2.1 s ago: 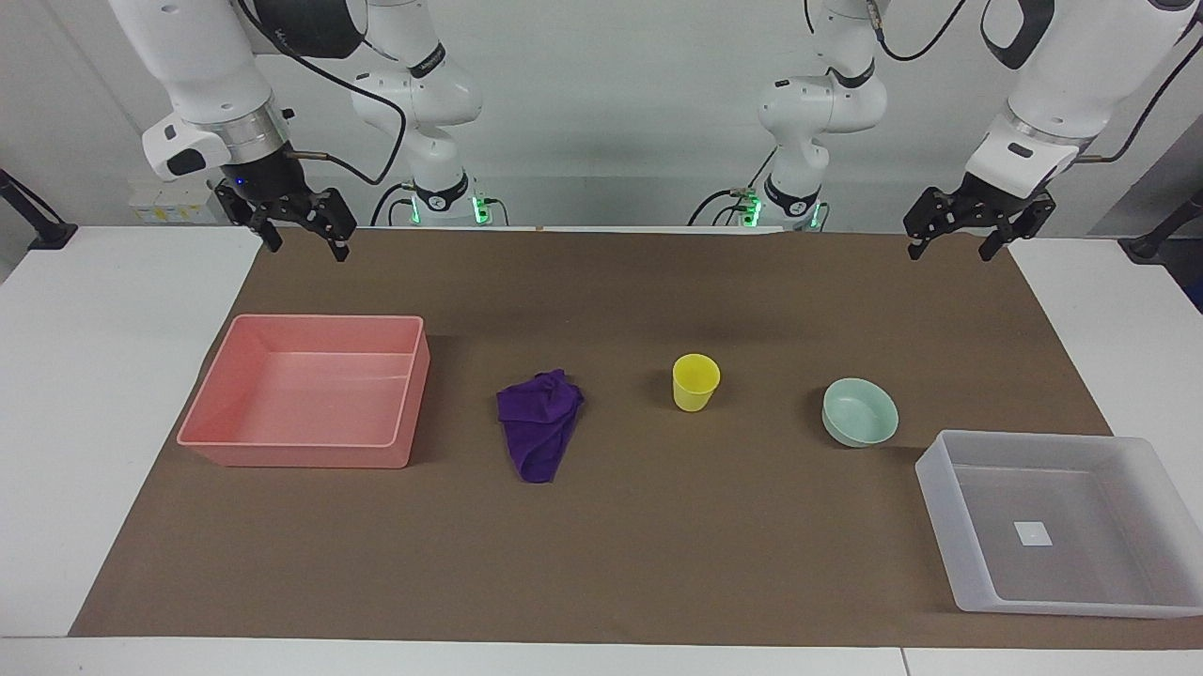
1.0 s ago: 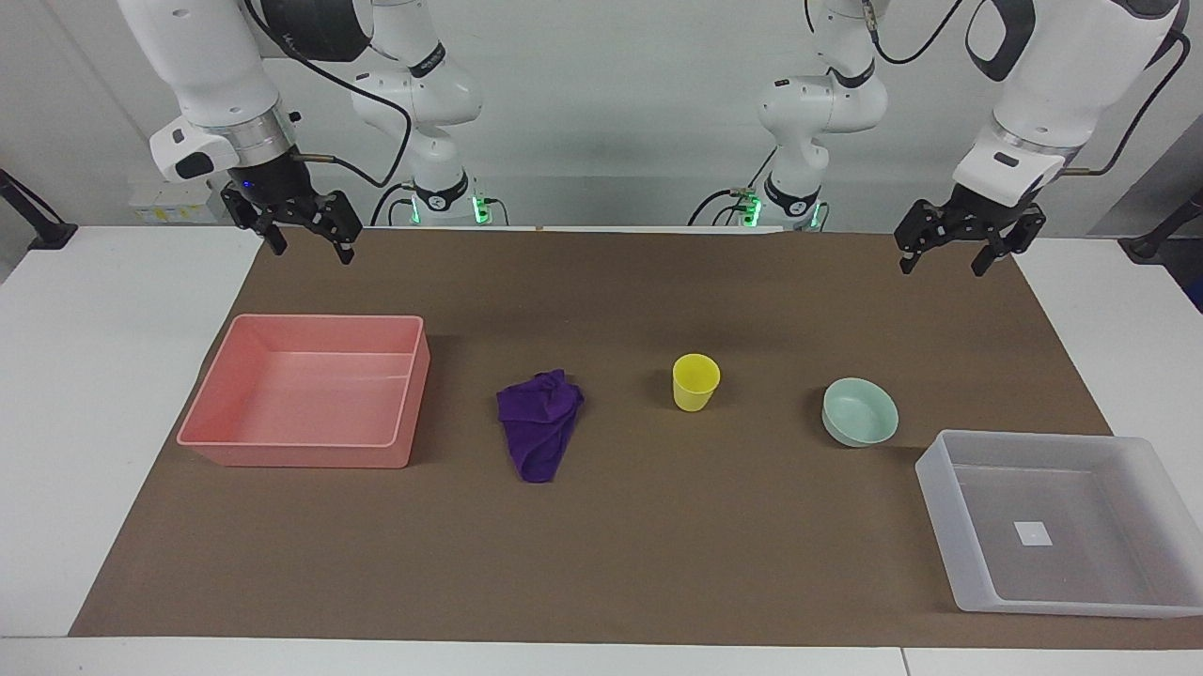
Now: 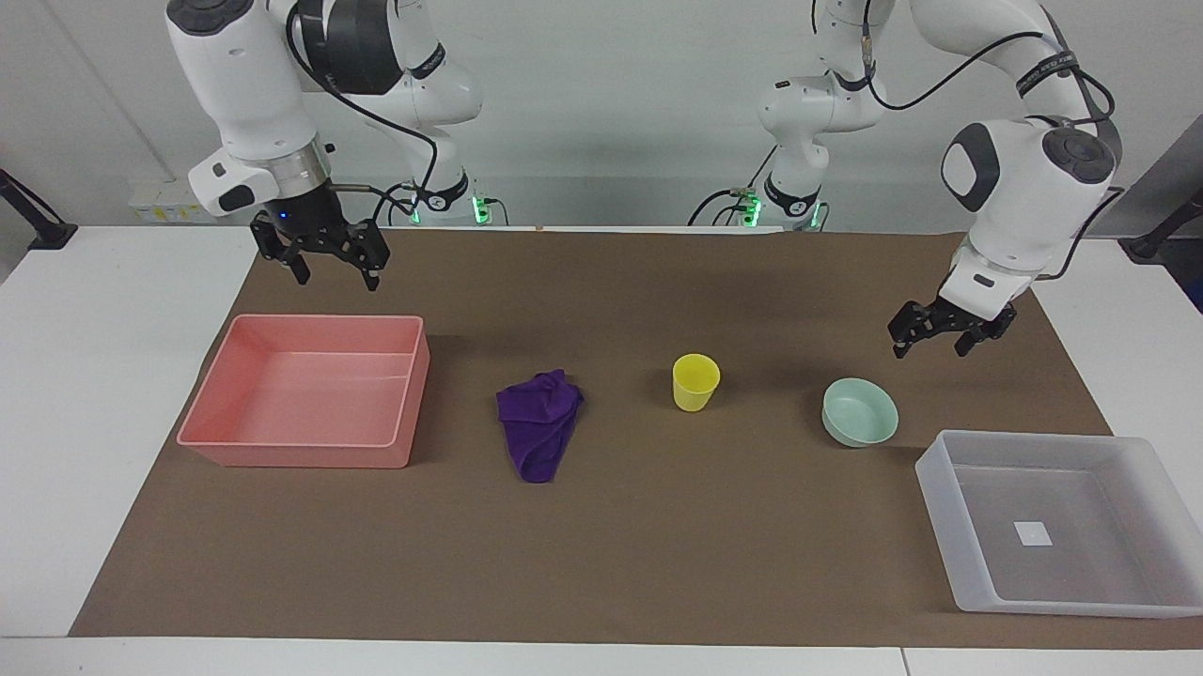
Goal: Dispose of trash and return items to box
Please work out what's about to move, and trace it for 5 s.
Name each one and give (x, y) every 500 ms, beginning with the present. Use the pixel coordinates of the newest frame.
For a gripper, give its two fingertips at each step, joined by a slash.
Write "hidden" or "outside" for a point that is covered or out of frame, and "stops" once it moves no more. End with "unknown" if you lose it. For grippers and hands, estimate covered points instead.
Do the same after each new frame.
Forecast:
purple cloth: (539, 421) (539, 421) (539, 421) (539, 421) (539, 421) (539, 424) (542, 422) (541, 397) (506, 352) (443, 325) (346, 317)
pale green bowl: (859, 411) (859, 411) (859, 411) (859, 411) (854, 413) (890, 404) (941, 403) (997, 432) (1044, 479) (1060, 510) (1054, 518)
robot's left gripper: (902, 354)/(959, 352) (884, 381)/(936, 376) (865, 413)/(914, 408) (873, 418)/(893, 416) (883, 416)/(884, 416) (922, 401)/(923, 401) (971, 400)/(973, 400) (1034, 425)/(1035, 425) (1071, 475)/(1073, 474) (1088, 506)/(1089, 506) (1079, 511)/(1080, 511)
robot's right gripper: (306, 277)/(370, 284) (387, 349)/(449, 352) (451, 400)/(510, 401) (491, 425)/(546, 426) (519, 430)/(572, 428) (527, 431)/(554, 431) (537, 420)/(539, 421) (527, 367)/(529, 367) (496, 304)/(498, 305) (443, 274)/(445, 275) (314, 254)/(316, 254)

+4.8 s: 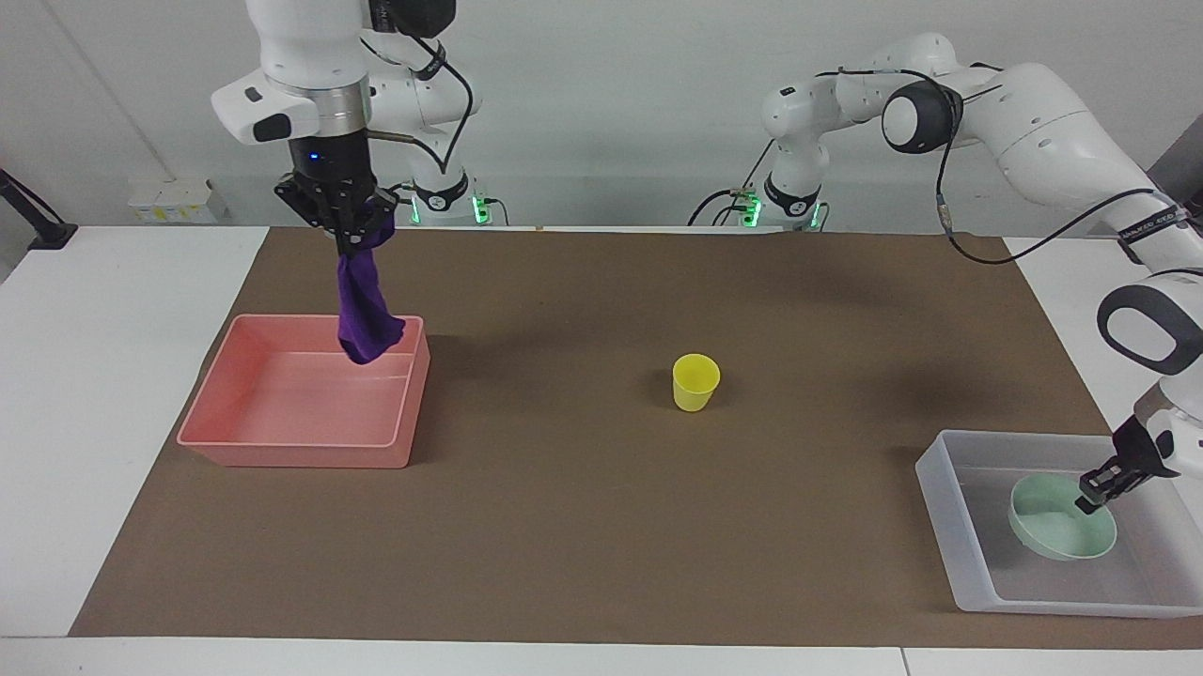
purple cloth: (367, 306) (302, 341) (321, 367) (319, 391) (318, 399) (326, 399) stops
yellow cup: (695, 381) (695, 381) (695, 381) (695, 381) (695, 381) (695, 381) (695, 381) (695, 381) (695, 382) (700, 387) (742, 394)
pale green bowl: (1062, 516) (1036, 520) (1028, 519) stops
robot's left gripper: (1087, 509)/(1088, 508) (1061, 513)/(1062, 513) (1054, 509)/(1057, 508) (1057, 502)/(1091, 491) (1015, 448)/(1068, 440) (900, 410)/(956, 408) (767, 402)/(823, 400) (703, 385)/(755, 386) (702, 387)/(739, 389) (715, 389)/(717, 389) (756, 393)/(757, 393)
robot's right gripper: (351, 254)/(353, 254) (266, 288)/(268, 288) (297, 327)/(299, 327) (316, 380)/(318, 381) (333, 393)/(335, 393) (317, 395)/(342, 398) (311, 366)/(366, 377) (298, 301)/(356, 312) (278, 261)/(340, 268) (267, 237)/(333, 241) (263, 237)/(328, 242)

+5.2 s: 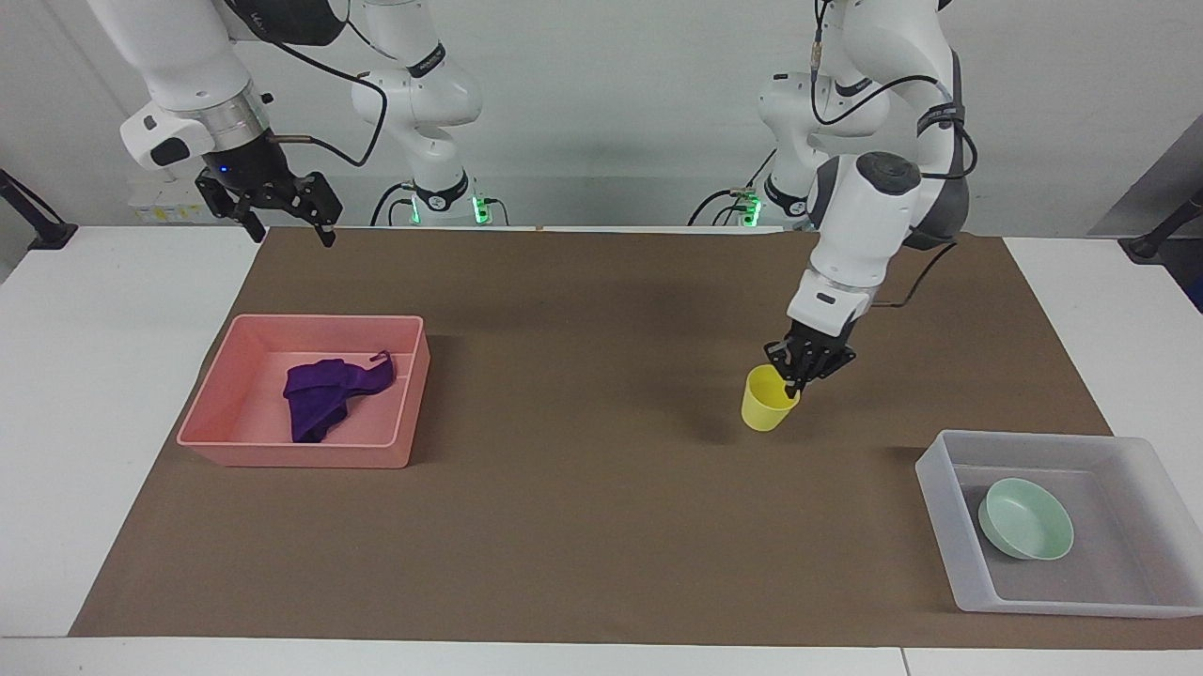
yellow cup: (769, 398) (879, 416) (998, 426) (1050, 463) (1057, 493) (1050, 503) (1036, 510) stops
robot's left gripper: (792, 396)/(794, 396) (908, 411)/(910, 411) (1033, 418)/(1035, 418) (1092, 451)/(1094, 451) (1083, 490)/(1085, 490) (1080, 499)/(1082, 499) (1063, 507)/(1065, 507) (1054, 507)/(1061, 506) (1049, 503)/(1097, 493) (1030, 429)/(1093, 426) (943, 339)/(1009, 342)

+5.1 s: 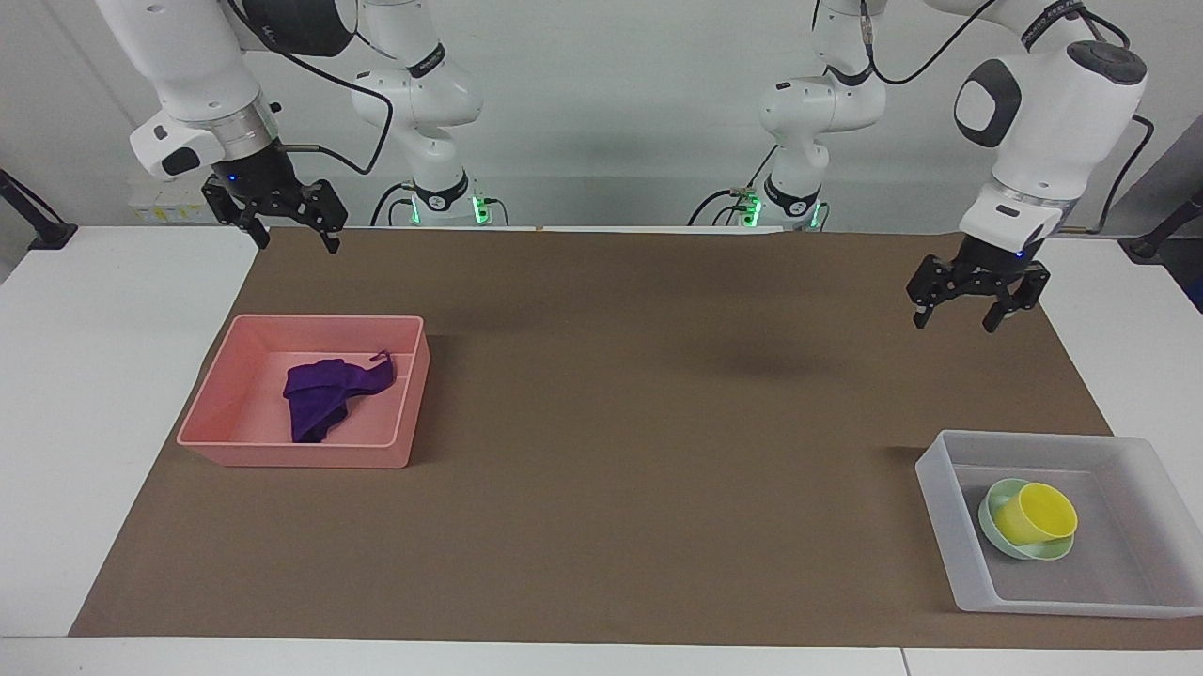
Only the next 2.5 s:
robot's left gripper: (923, 325)/(988, 329) (909, 283)/(974, 287) (926, 264)/(995, 269) stops

